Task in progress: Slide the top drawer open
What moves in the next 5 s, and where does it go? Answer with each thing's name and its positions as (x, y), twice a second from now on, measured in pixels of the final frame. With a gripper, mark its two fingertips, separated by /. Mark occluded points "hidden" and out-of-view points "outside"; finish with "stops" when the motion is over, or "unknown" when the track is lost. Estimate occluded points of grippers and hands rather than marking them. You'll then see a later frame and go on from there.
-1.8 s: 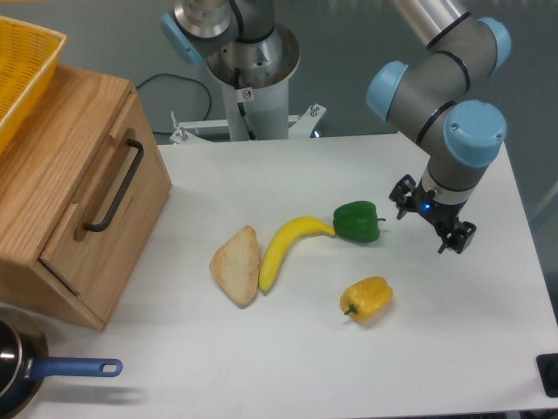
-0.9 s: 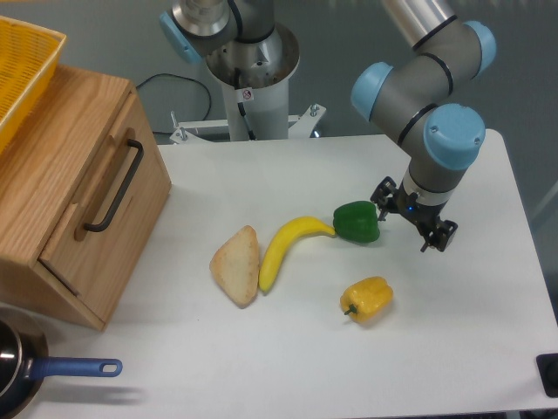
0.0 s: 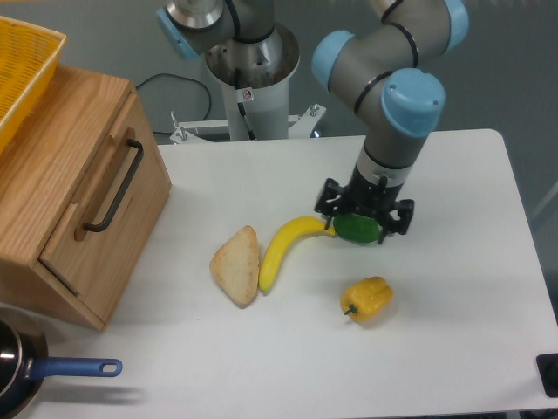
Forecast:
gripper: (381, 239)/(332, 226) (329, 227)/(277, 209) (252, 191)/(202, 169) (224, 181)/(174, 158) (196, 203)/(145, 183) (181, 202)/(129, 180) (161, 193)/(109, 167) (170, 198)/(118, 173) (164, 198)/(113, 173) (163, 199)/(113, 175) (170, 202)/(120, 178)

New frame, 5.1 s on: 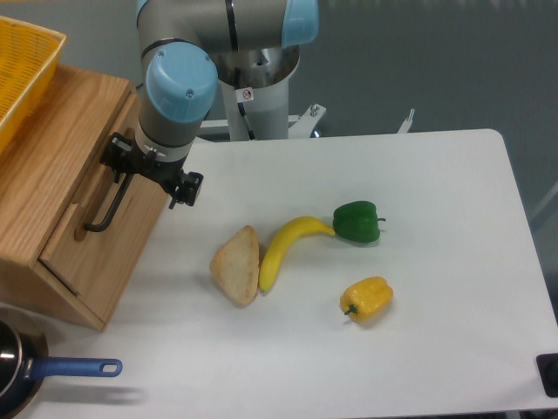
wooden drawer with black handle: (74, 189) (80, 190) (87, 192) (94, 195) (100, 196) (107, 199) (117, 202) (125, 204) (131, 206) (137, 208) (144, 210)
gripper: (170, 203)/(120, 179) (180, 209)/(131, 186) (189, 210)/(140, 188) (197, 212)/(148, 190) (208, 214)/(159, 193) (216, 214)/(168, 193) (237, 214)/(189, 193) (251, 215)/(202, 194) (257, 219)/(209, 198) (267, 222)/(218, 201) (278, 225)/(229, 203)

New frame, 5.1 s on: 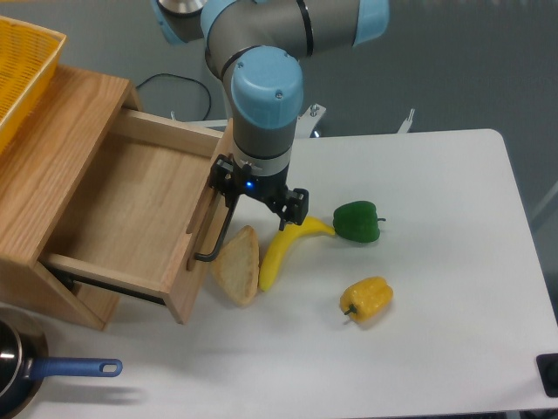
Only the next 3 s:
gripper: (281, 225)/(232, 204) (290, 225)/(241, 203) (282, 222)/(232, 201) (289, 221)/(238, 200) (314, 212)/(260, 194) (358, 209)/(306, 186) (366, 218)/(324, 184)

